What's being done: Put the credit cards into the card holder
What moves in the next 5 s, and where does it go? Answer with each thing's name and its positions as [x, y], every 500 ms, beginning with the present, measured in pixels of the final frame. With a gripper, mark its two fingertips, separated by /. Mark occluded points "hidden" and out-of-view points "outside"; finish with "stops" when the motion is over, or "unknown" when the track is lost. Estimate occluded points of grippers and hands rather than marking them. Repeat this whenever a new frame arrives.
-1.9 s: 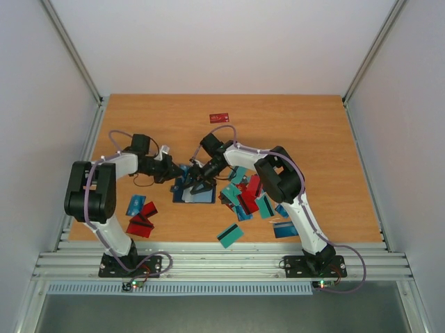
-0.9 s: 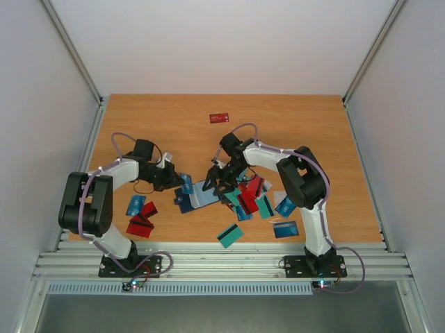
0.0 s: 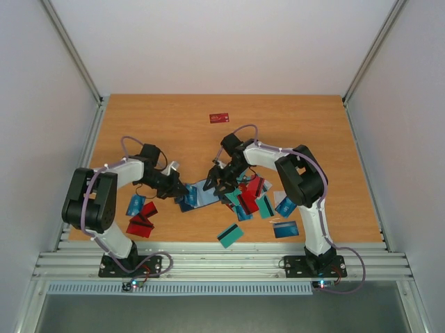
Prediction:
dark blue card holder: [198, 195] [199, 194] [199, 191] [202, 188] [202, 187] [201, 186] [200, 185] stops
blue credit card: [191, 195] [192, 194] [193, 193] [194, 191] [196, 189] [197, 187] [197, 185] [199, 182] [201, 180] [204, 181] [206, 182]
robot's left gripper: [190, 193]/[190, 193] [192, 192]/[192, 192] [193, 190]/[193, 190] [194, 189]/[194, 189] [195, 186]/[195, 186] [196, 185]/[196, 185] [197, 183]/[197, 183] [198, 181]/[198, 181] [199, 180]/[199, 180] [203, 180]/[203, 180] [204, 181]/[204, 181]
robot's right gripper: [205, 192]/[213, 192] [206, 191]/[213, 192] [206, 189]/[214, 190] [208, 181]/[216, 183] [215, 175]/[220, 176] [216, 179]/[219, 180] stops

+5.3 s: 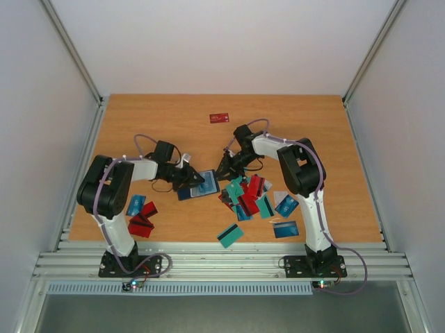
dark blue card holder: [197, 185] [191, 189] stops
blue credit card: [205, 183] [199, 186] stops
robot's left gripper: [202, 184]/[205, 181] [190, 186]/[202, 180] [186, 185]/[195, 182] [194, 183]/[195, 182] [194, 186]/[194, 186] stops
robot's right gripper: [214, 179]/[217, 180] [214, 179]/[217, 180] [215, 181]/[218, 182] [214, 178]/[219, 179] [214, 179]/[219, 180] [214, 179]/[219, 180] [208, 179]/[214, 180] [201, 185]/[208, 186] [200, 186]/[206, 187] [199, 186]/[205, 186] [199, 188]/[201, 188]

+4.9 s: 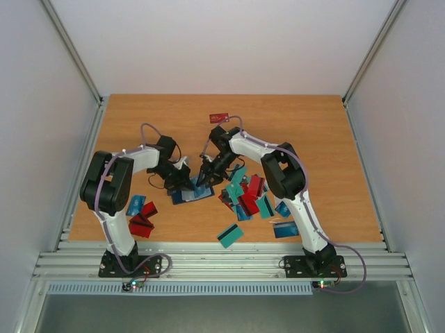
dark blue card holder: [192, 190] [195, 187] [203, 183] [200, 188] [205, 187] stops
robot's left gripper: [195, 189]/[195, 189] [195, 186]/[197, 185] [183, 188]/[188, 187] [182, 194]/[182, 194] [187, 193]/[187, 193] [188, 193]/[188, 193] [186, 187]/[186, 187] [195, 180]/[196, 180] [216, 209]/[218, 209] [219, 224]/[220, 224] [218, 231]/[220, 231]
robot's right gripper: [197, 187]/[201, 187] [203, 185]/[203, 185] [209, 181]/[209, 181] [206, 185]/[206, 184] [194, 192]/[198, 190] [188, 199]/[195, 197] [191, 181]/[198, 180] [230, 187]/[237, 188] [238, 217]/[247, 221] [233, 235]/[245, 238] [228, 244]/[240, 246]

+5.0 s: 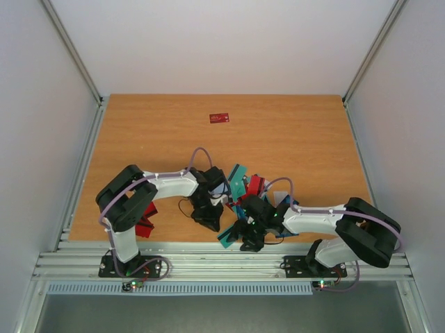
teal credit card with black stripe: [230, 235] [231, 236] [232, 237] [233, 231] [234, 218] [234, 205] [227, 182] [216, 158] [214, 156] stops
robot's left gripper: [219, 231]/[220, 232] [222, 236]/[224, 236] [224, 237]/[225, 237] [225, 238]/[226, 238] [224, 237]/[225, 237] [219, 208]/[221, 208] [199, 160]/[207, 159] [202, 149]/[204, 147] [204, 151]/[204, 150] [207, 151]/[207, 151] [210, 150]/[210, 150]
robot's right gripper: [228, 245]/[240, 247] [225, 245]/[236, 247] [228, 245]/[234, 246] [231, 244]/[235, 245] [230, 239]/[230, 239] [233, 219]/[233, 219] [231, 183]/[231, 183] [222, 167]/[222, 167] [220, 166]/[220, 166] [219, 164]/[219, 164] [225, 159]/[227, 156]

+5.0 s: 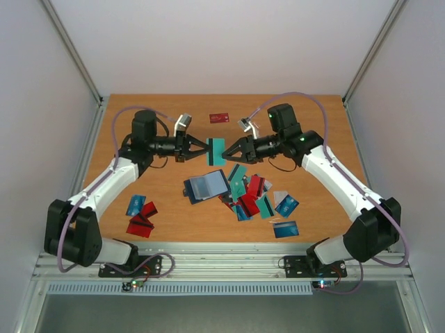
teal credit card with black stripe: [216, 152] [207, 179] [202, 189] [202, 189] [203, 188] [203, 188] [204, 187] [206, 186] [207, 185] [209, 184] [210, 183]
robot's left gripper: [210, 149]/[210, 149] [204, 175]/[204, 175] [200, 185]/[200, 185] [201, 186]/[201, 186] [202, 184]/[202, 184] [202, 184]/[202, 184] [203, 183]/[203, 183] [203, 181]/[203, 181] [205, 183]/[205, 183] [206, 181]/[206, 181] [207, 180]/[207, 180]
robot's right gripper: [224, 159]/[226, 157] [228, 165]/[232, 165] [226, 171]/[231, 171] [224, 173]/[229, 174] [223, 174]/[227, 175] [222, 176]/[226, 177] [221, 178]/[224, 179] [219, 178]/[223, 179] [220, 183]/[224, 184] [220, 182]/[224, 183] [222, 180]/[225, 181]

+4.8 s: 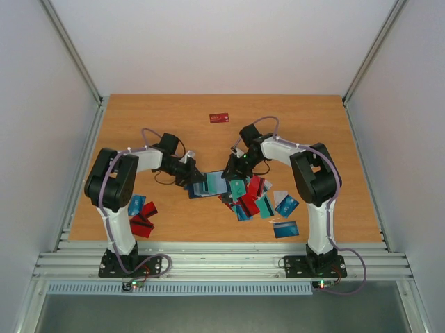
dark blue card holder: [208, 185] [208, 184] [207, 184] [206, 184] [201, 187] [196, 189] stops
blue credit card: [200, 185] [200, 185] [200, 184] [198, 185] [193, 187] [189, 190] stops
robot's left gripper: [207, 180]/[207, 180] [208, 180]/[208, 180] [211, 179]/[211, 179] [214, 180]/[214, 180] [212, 182]/[217, 178] [200, 186]/[217, 177] [197, 184]/[209, 179] [202, 187]/[202, 187] [201, 189]/[201, 189] stops
robot's right gripper: [222, 178]/[225, 179] [223, 181]/[225, 181] [222, 182]/[224, 182] [222, 182]/[224, 182] [222, 182]/[224, 182] [220, 172]/[223, 173] [215, 170]/[219, 171] [212, 174]/[216, 175] [211, 176]/[215, 177] [208, 184]/[212, 185] [207, 185]/[212, 187]

